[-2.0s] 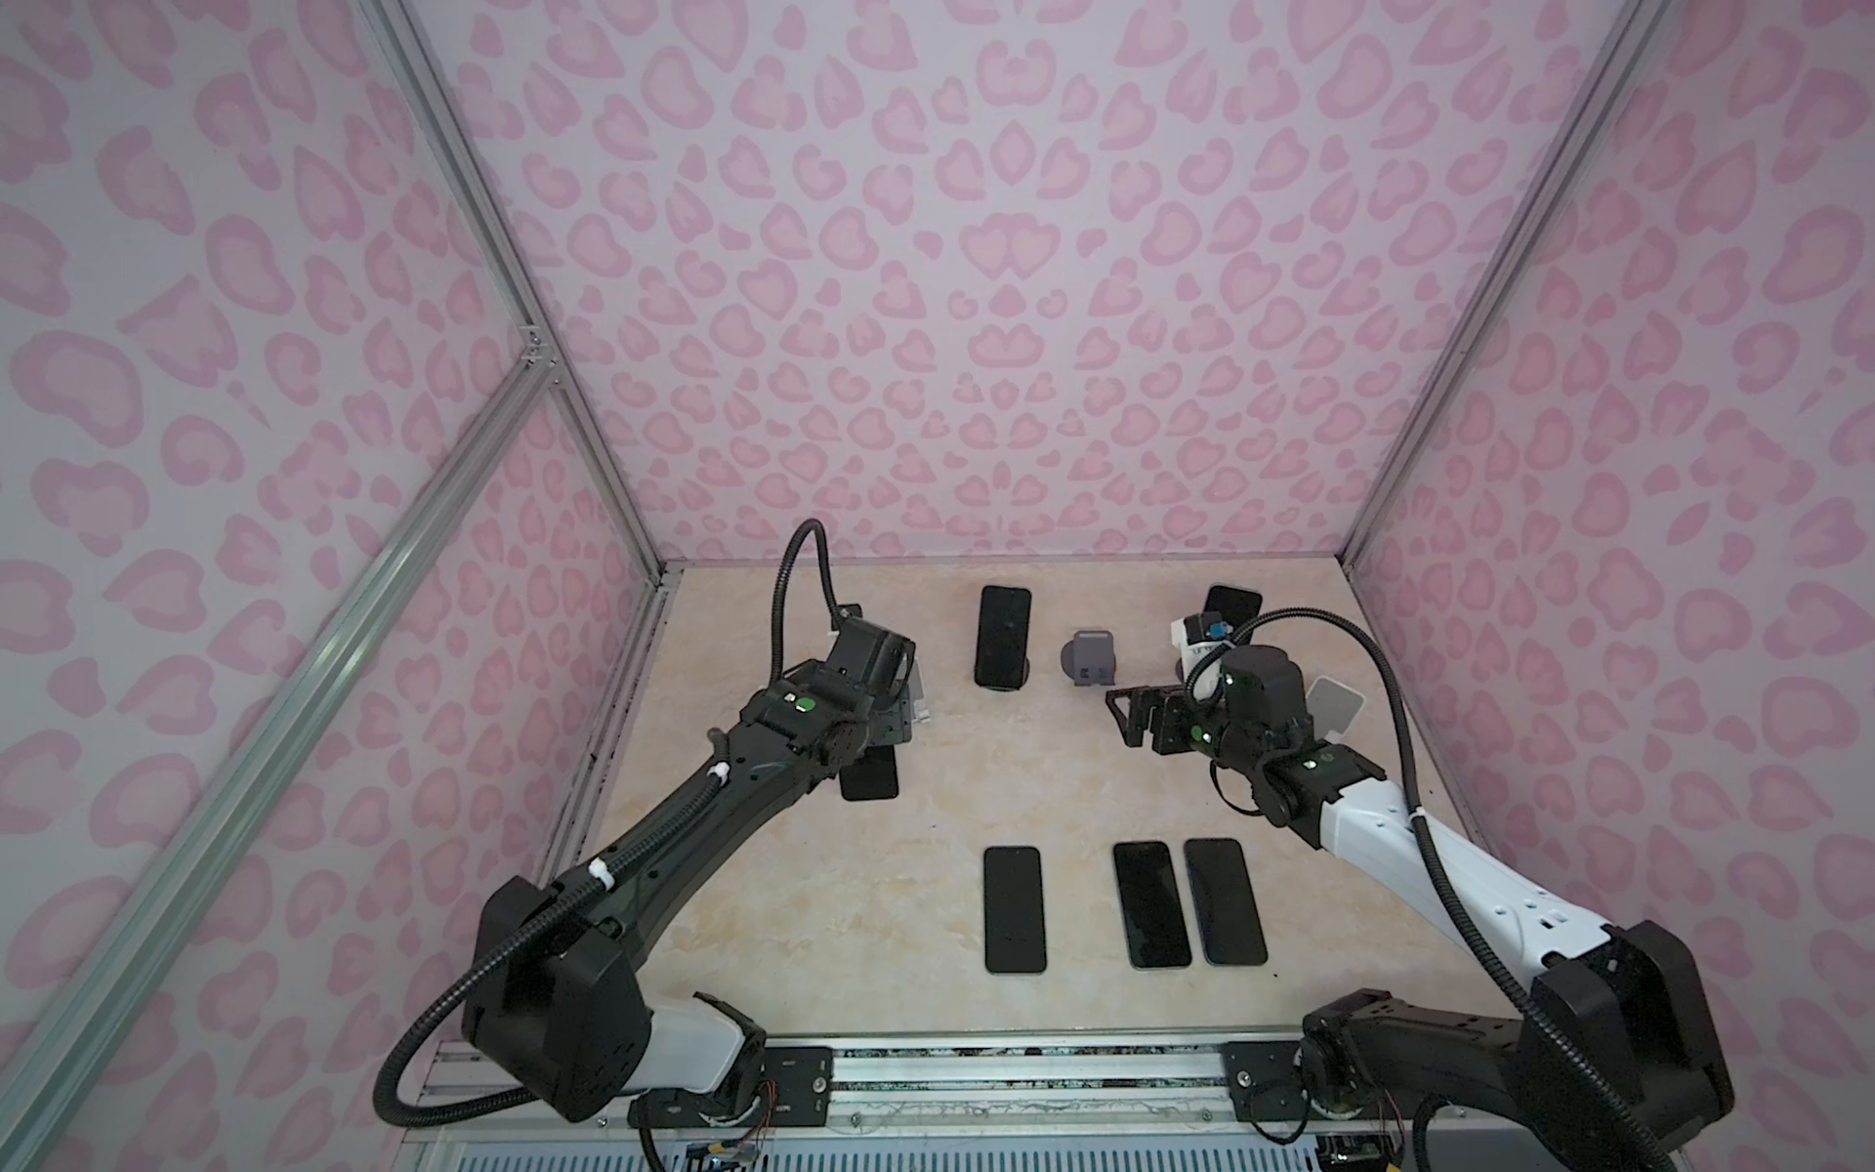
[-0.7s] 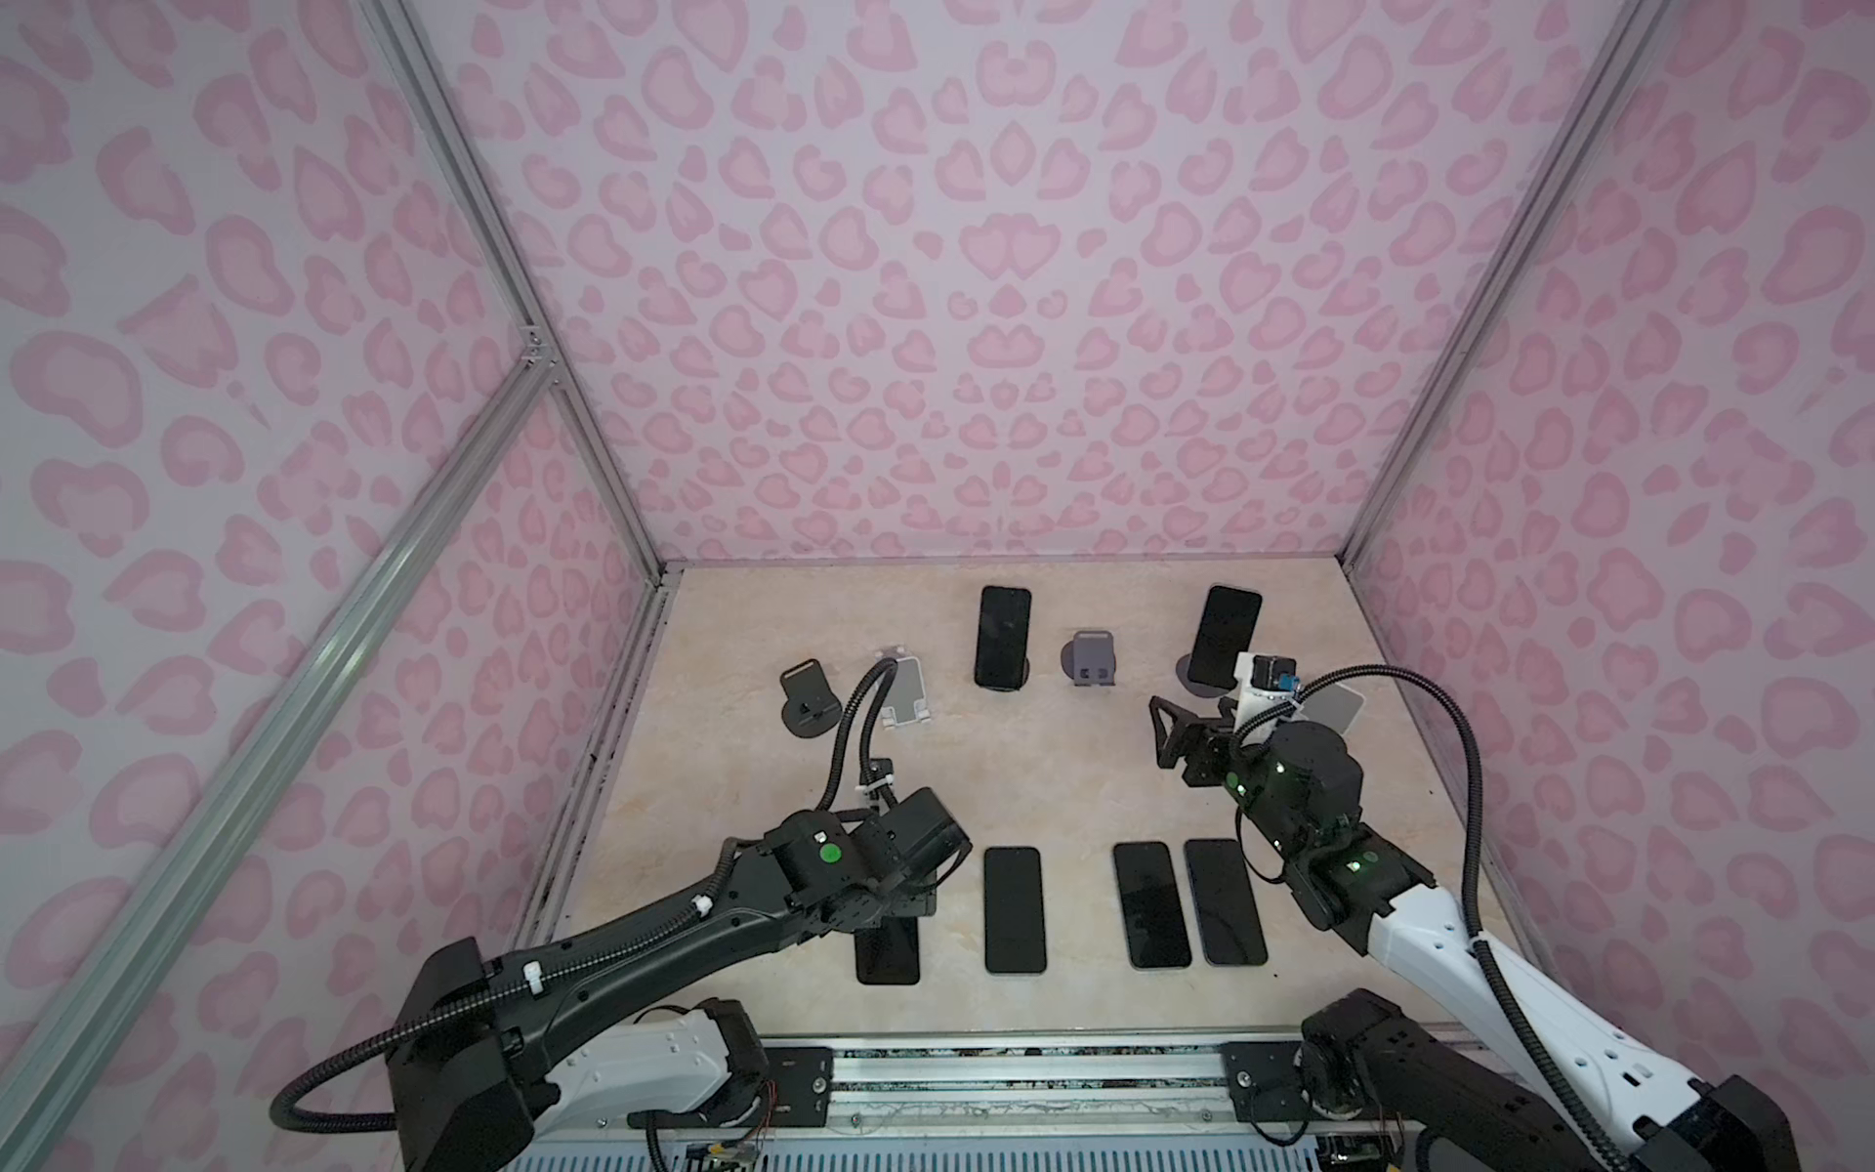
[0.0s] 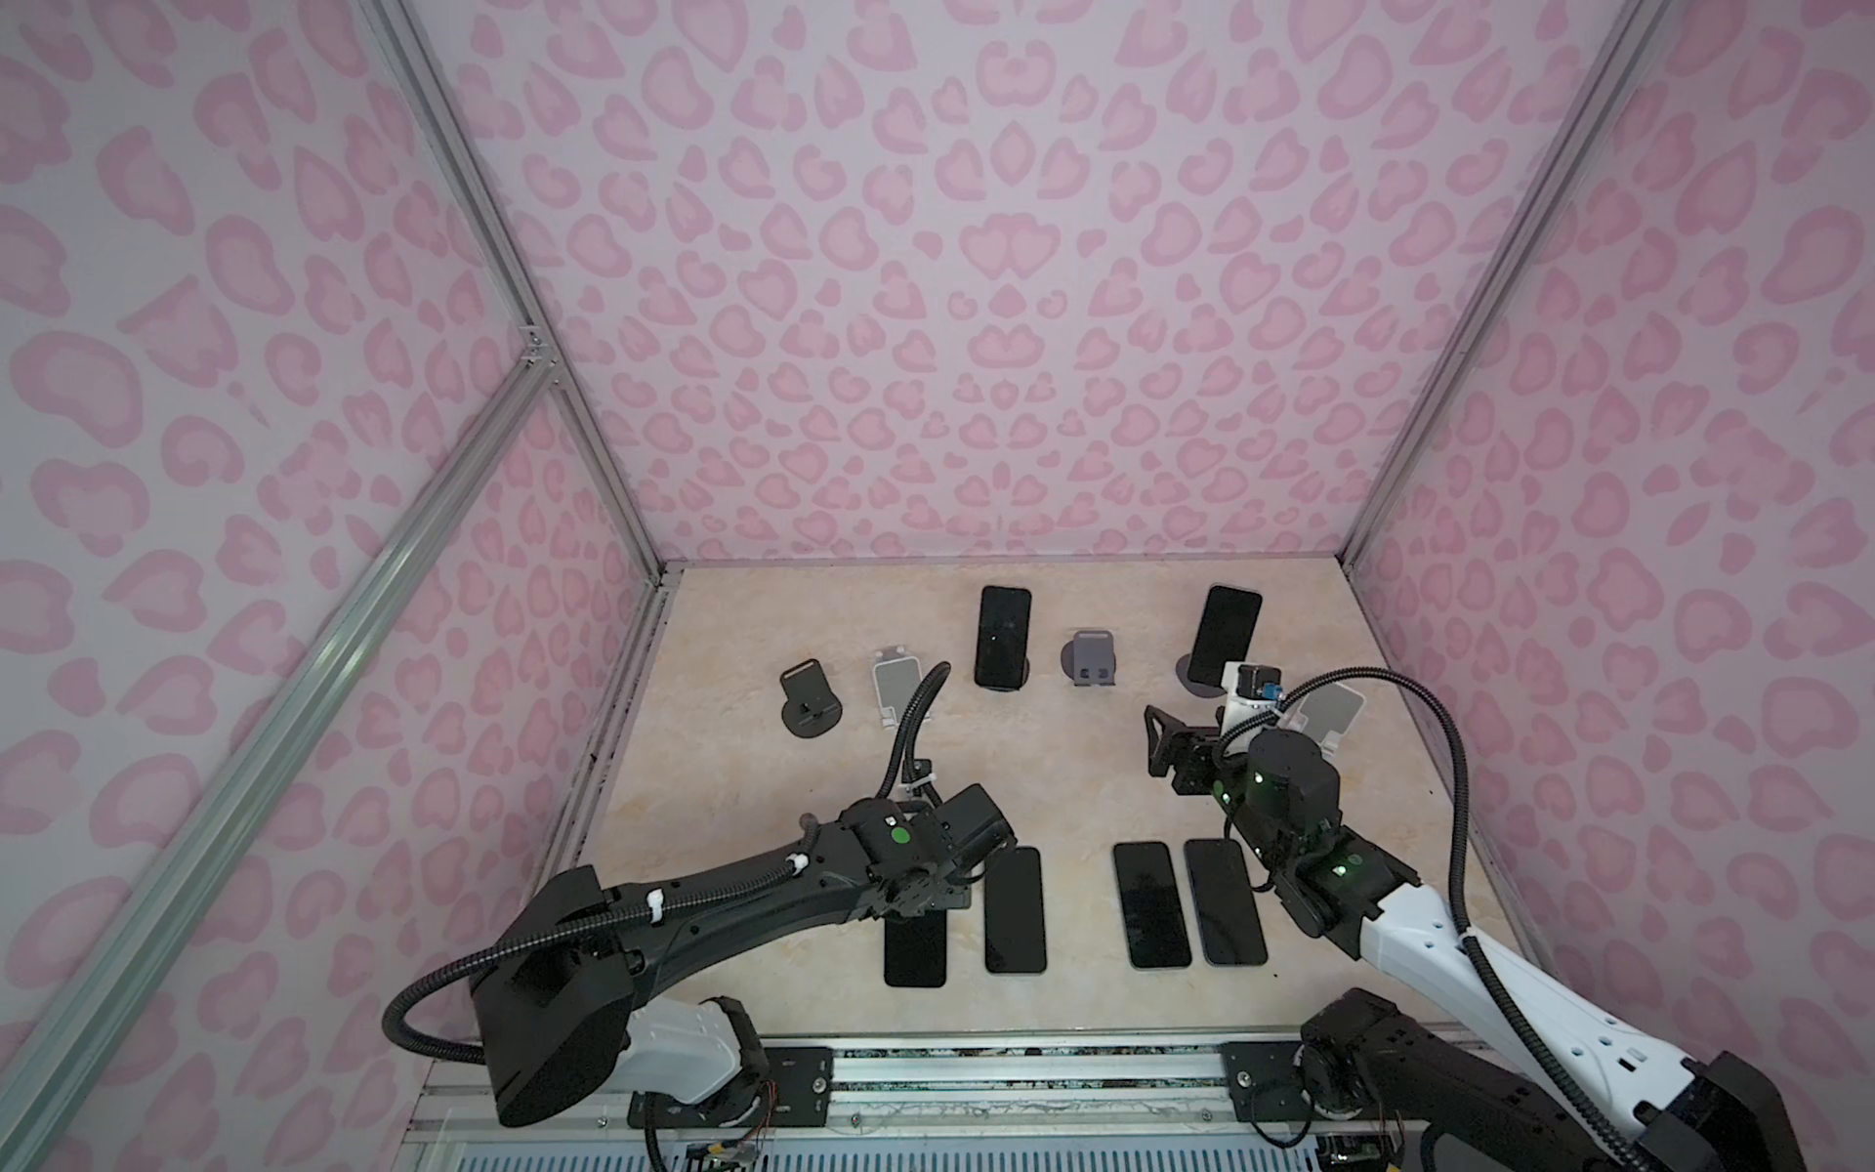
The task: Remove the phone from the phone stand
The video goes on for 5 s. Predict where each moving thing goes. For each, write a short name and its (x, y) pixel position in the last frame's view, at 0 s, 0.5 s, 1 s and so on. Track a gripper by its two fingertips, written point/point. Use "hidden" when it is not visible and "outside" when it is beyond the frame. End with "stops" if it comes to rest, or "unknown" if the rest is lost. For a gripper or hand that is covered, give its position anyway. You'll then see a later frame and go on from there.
robot's left gripper: (888, 871)/(950, 872) (906, 868)/(966, 871) (913, 863)/(971, 866) (922, 862)/(979, 863) (920, 861)/(979, 861) (912, 861)/(975, 861) (916, 825)/(991, 829) (873, 789)/(952, 789) (791, 755)/(874, 749) (782, 740)/(873, 741) (815, 719)/(907, 723)

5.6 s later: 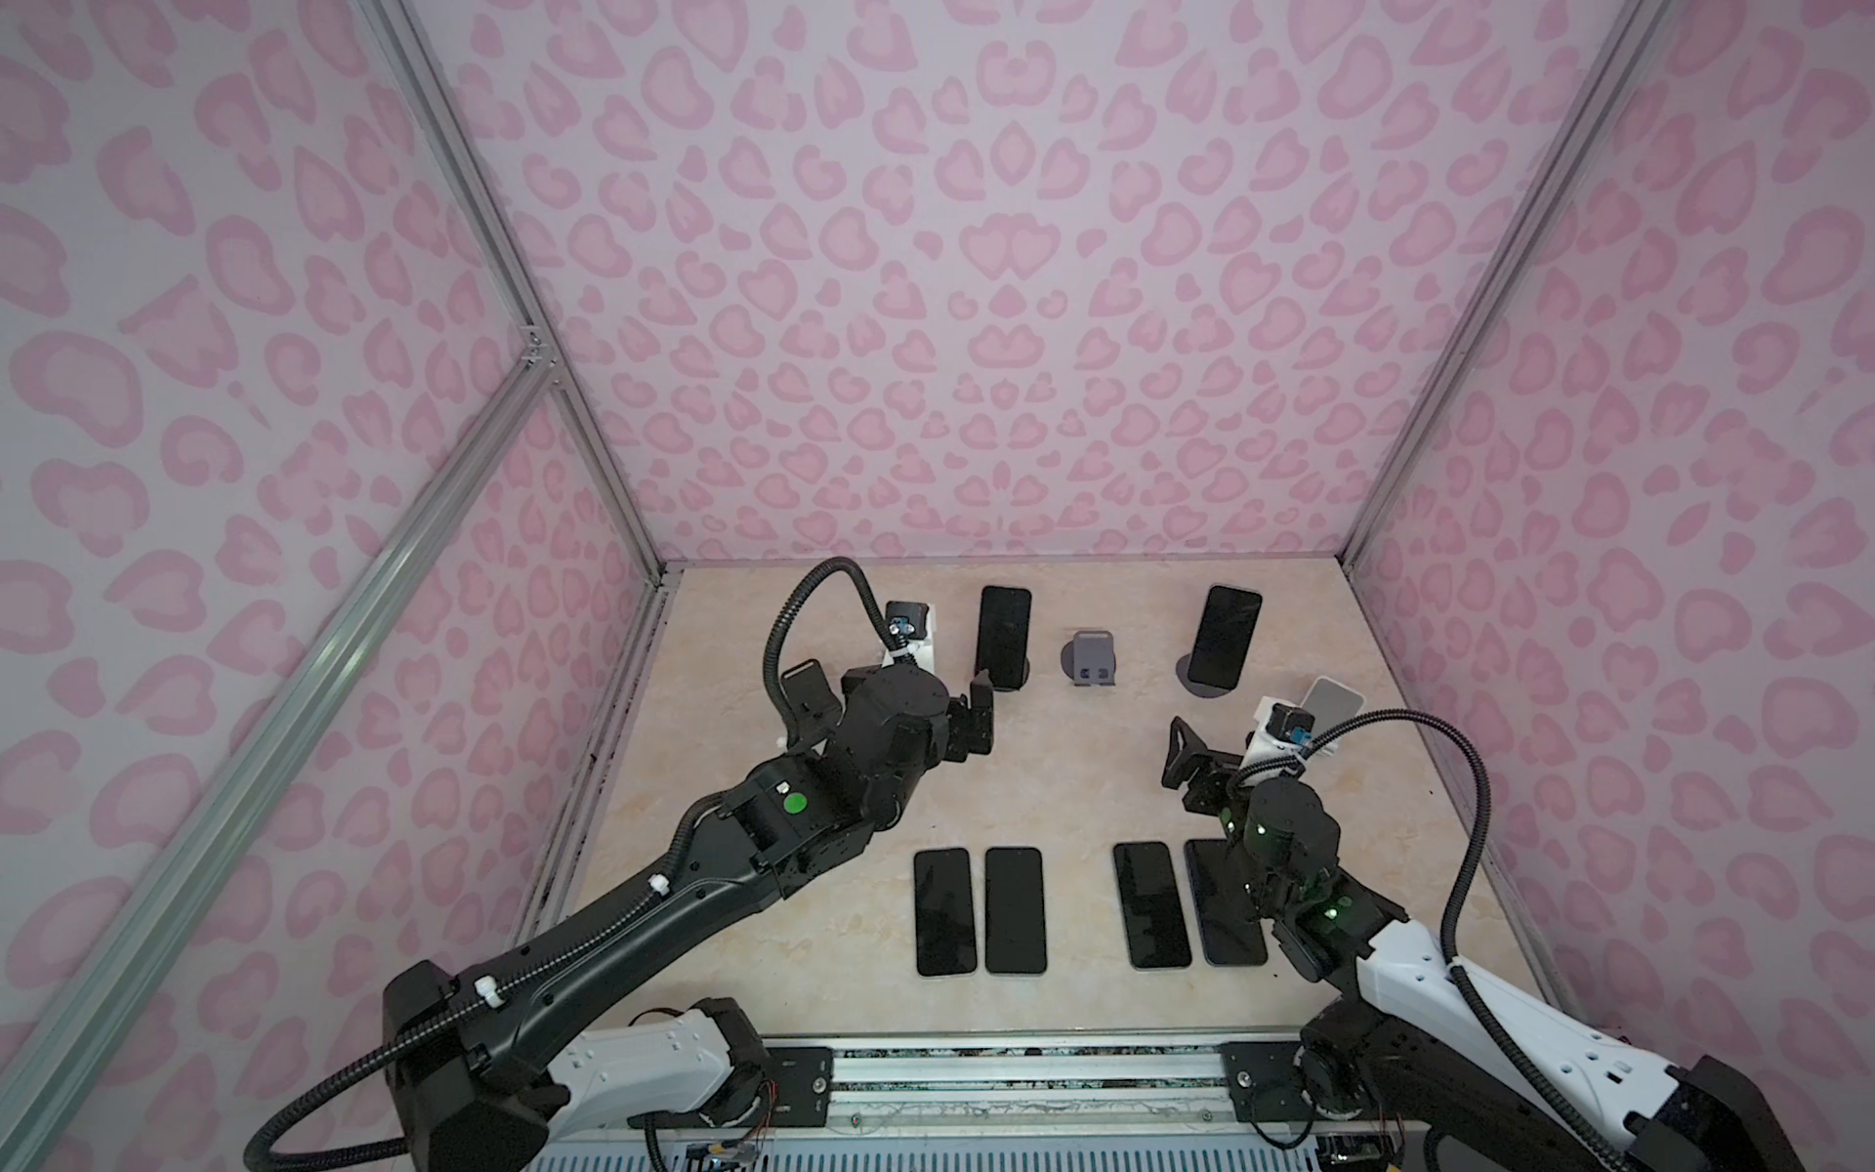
robot's left gripper: (899, 665)/(986, 675) (939, 631)/(1023, 640) (954, 593)/(1034, 598) (968, 575)/(1039, 578) (982, 577)/(1049, 585) (981, 586)/(1048, 595) (980, 591)/(1040, 601) (985, 594)/(1035, 604) (987, 596)/(1036, 605) (984, 606)/(1034, 616) (974, 622)/(1025, 633)

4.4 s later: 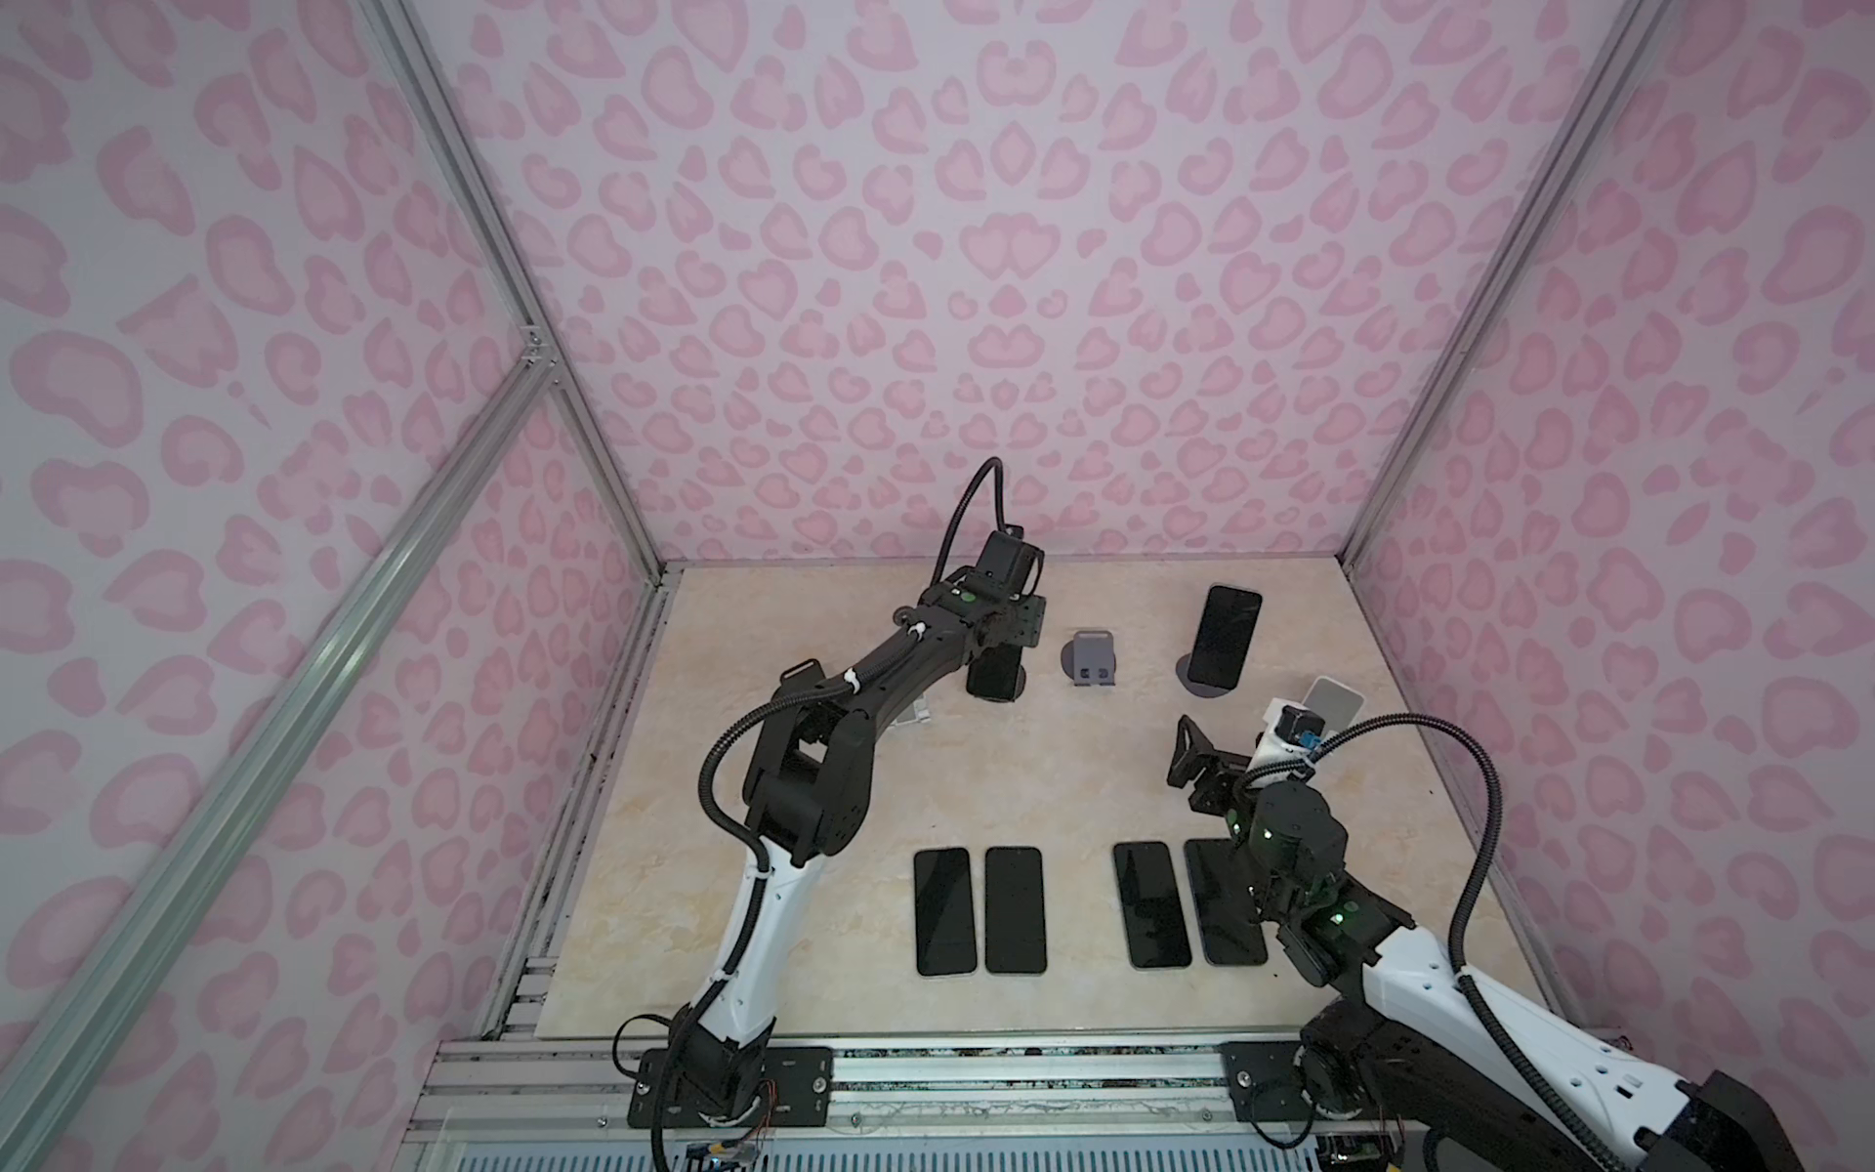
black smartphone: (996, 648) (990, 668) (981, 665) (945, 707) (907, 752) (862, 802) (842, 844) (847, 869) (860, 900) (868, 911) (870, 912)
robot's left gripper: (984, 605)/(1034, 615) (976, 622)/(1026, 633) (962, 617)/(1016, 628) (928, 655)/(984, 667) (882, 703)/(941, 711) (824, 748)/(887, 751) (805, 795)/(868, 794) (813, 818)/(874, 814) (833, 855)/(892, 849) (843, 861)/(900, 857) (850, 861)/(907, 861)

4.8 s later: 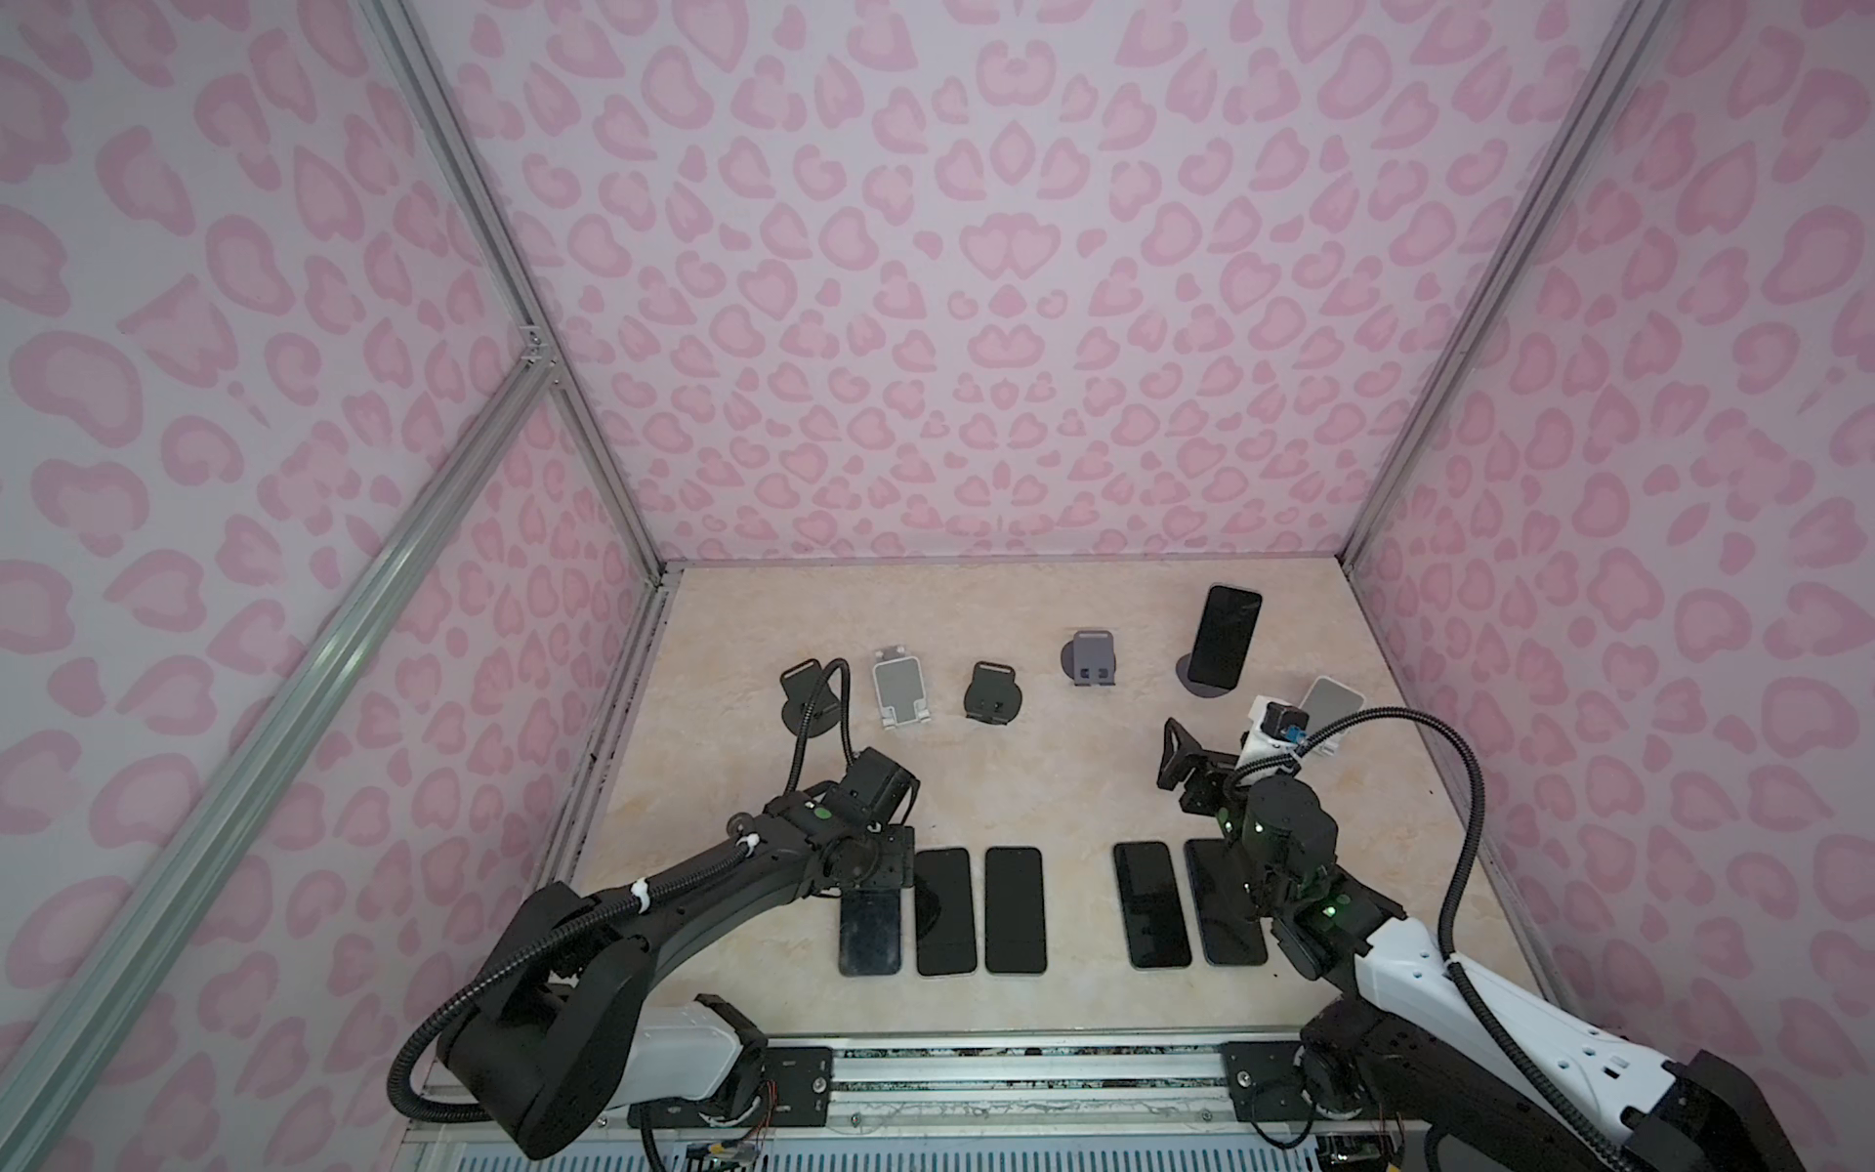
robot's left gripper: (847, 863)/(904, 862) (850, 859)/(907, 858) (851, 860)/(907, 859) (855, 850)/(910, 847) (856, 854)/(911, 850) (859, 860)/(914, 858) (857, 860)/(917, 858) (848, 861)/(914, 859) (851, 788)/(925, 788) (854, 709)/(925, 698) (830, 800)/(890, 781)
robot's right gripper: (1169, 723)/(1241, 736) (1168, 724)/(1241, 736) (1167, 725)/(1239, 737) (1166, 726)/(1239, 738) (1166, 726)/(1238, 738) (1165, 726)/(1238, 738) (1165, 727)/(1237, 739) (1167, 725)/(1239, 737) (1157, 724)/(1230, 735) (1192, 694)/(1270, 710) (1256, 655)/(1340, 686)

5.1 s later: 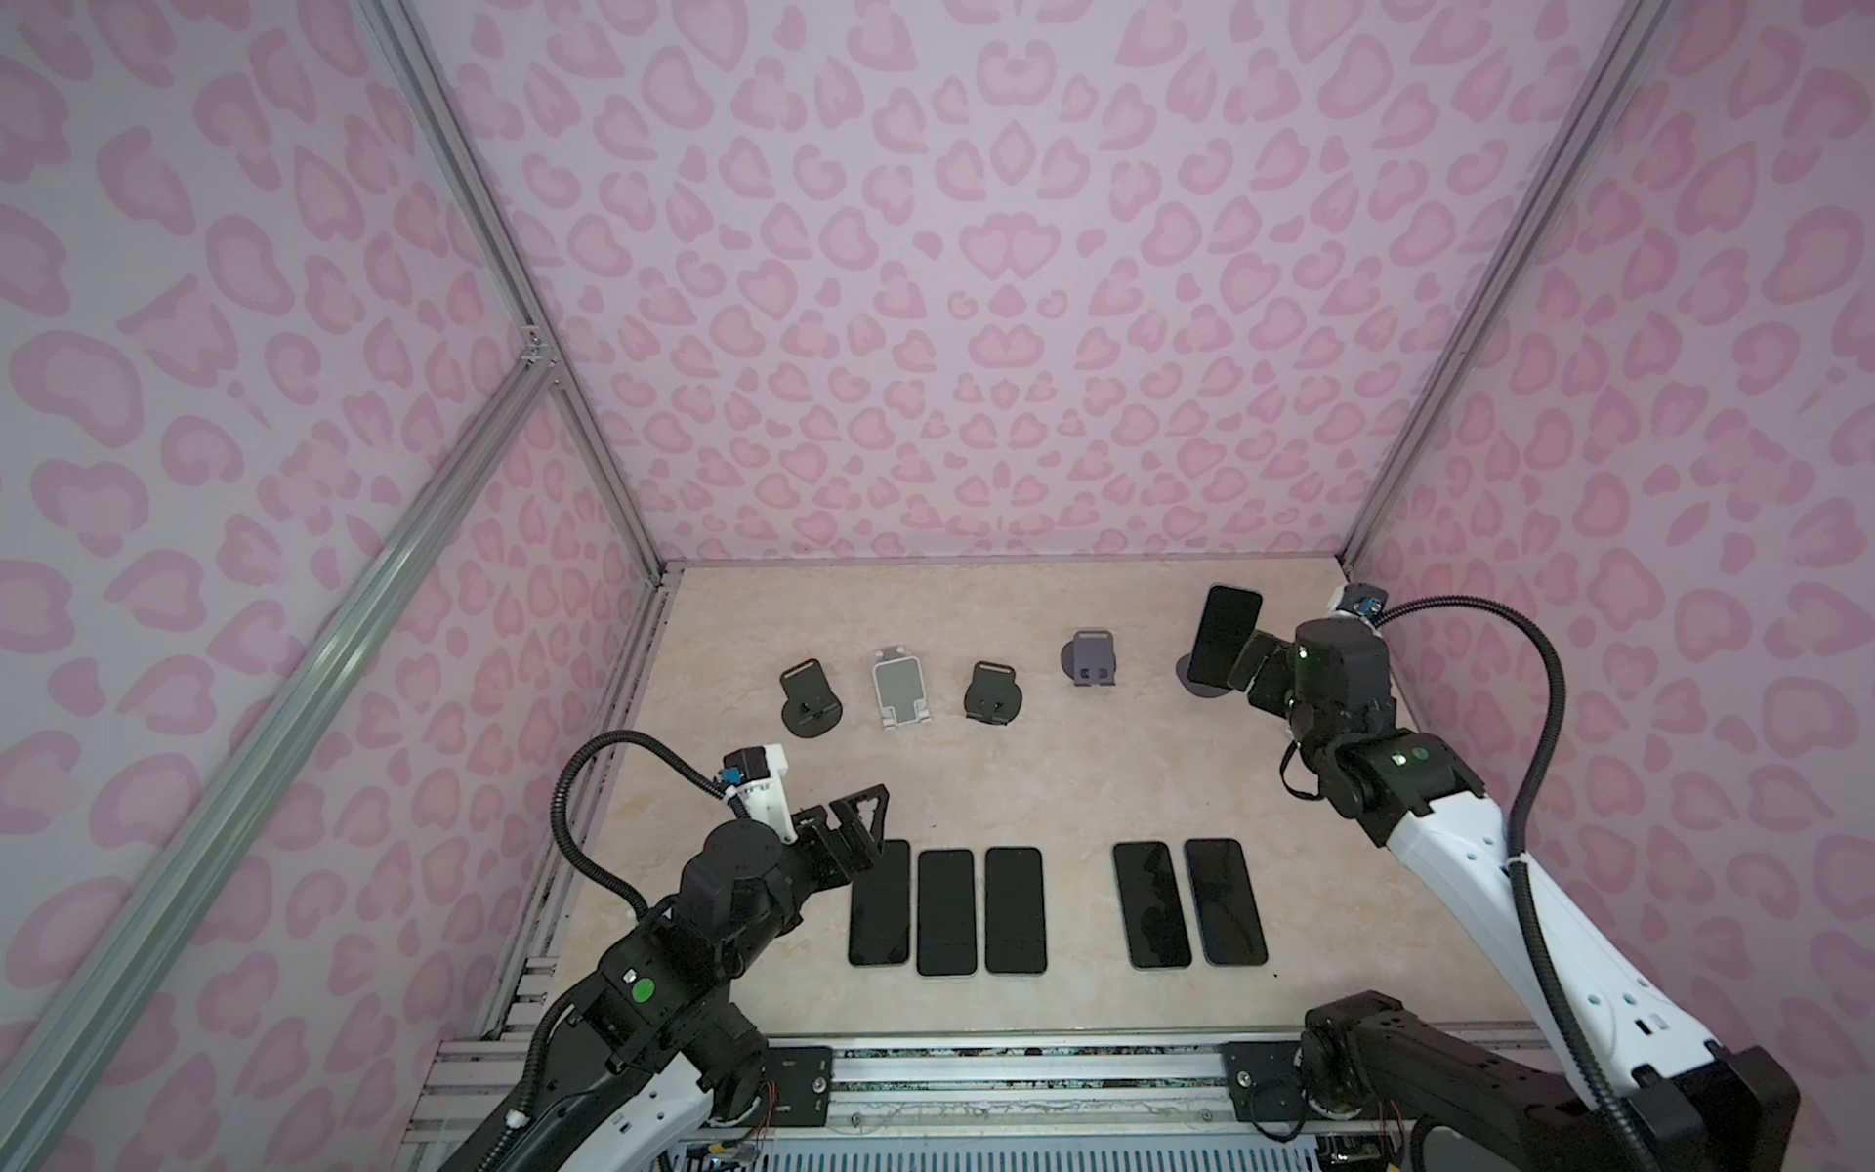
black smartphone: (1225, 636) (1225, 636) (1225, 636) (1225, 636) (1225, 636) (1225, 636) (1225, 636) (1225, 636) (1225, 635) (1209, 632) (1176, 645)
robot's left gripper: (826, 808)/(884, 790) (790, 838)/(847, 817) (798, 839)/(858, 817) stops
robot's right gripper: (1250, 641)/(1333, 672) (1211, 584)/(1285, 607) (1204, 568)/(1276, 586) (1199, 578)/(1270, 596) (1203, 586)/(1265, 602) (1204, 586)/(1262, 601) (1206, 589)/(1258, 601) (1207, 590)/(1257, 600) (1209, 589)/(1260, 599) (1192, 587)/(1245, 595) (1155, 598)/(1209, 602)

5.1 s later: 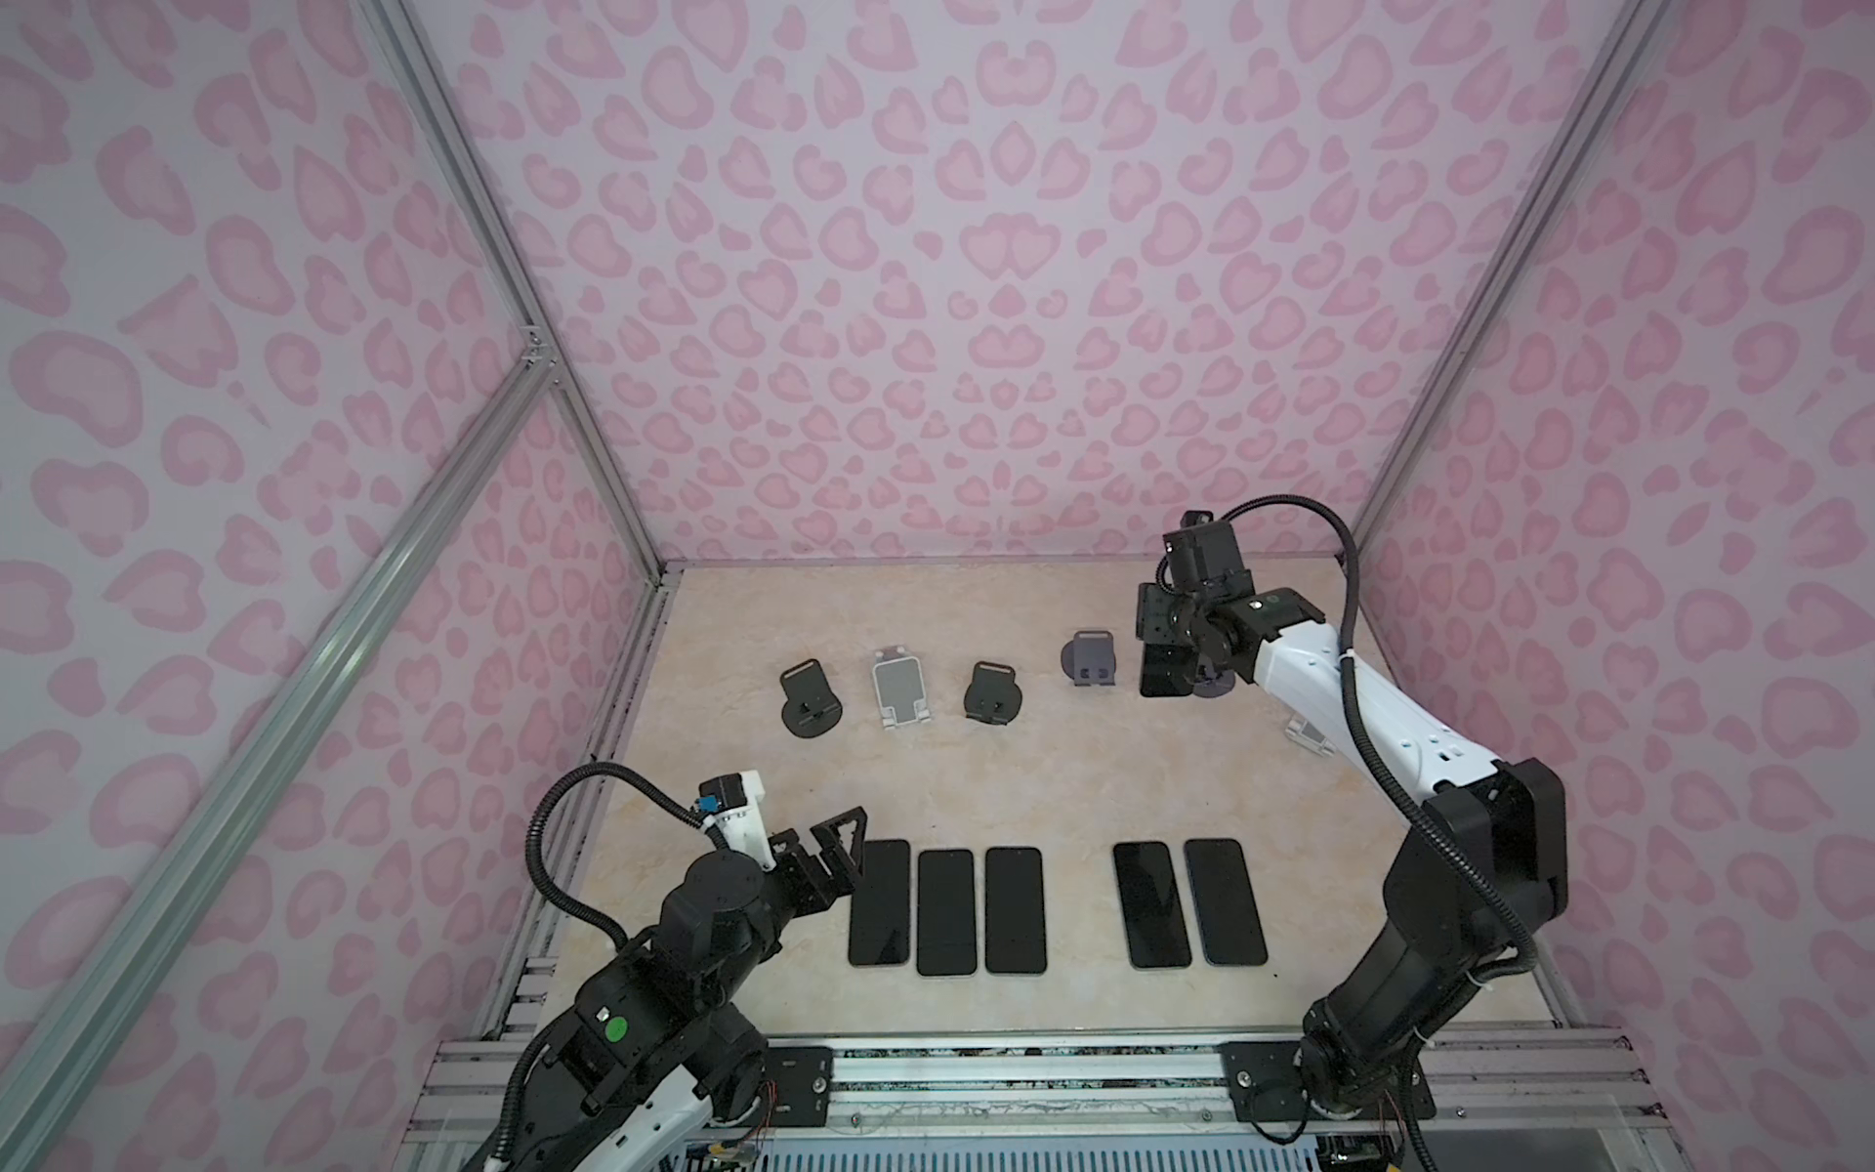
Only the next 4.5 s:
black smartphone: (1169, 648) (1123, 706) (1093, 747) (1089, 766) (1087, 778) (1080, 786) (1071, 795) stops
robot's right gripper: (1146, 606)/(1201, 609) (1097, 667)/(1152, 665) (1068, 712)/(1120, 711) (1059, 721)/(1109, 723) (1057, 722)/(1108, 726) (1050, 735)/(1099, 740) (1039, 748)/(1088, 751) (1040, 757)/(1089, 759) (1038, 754)/(1091, 756) (1032, 741)/(1089, 741)

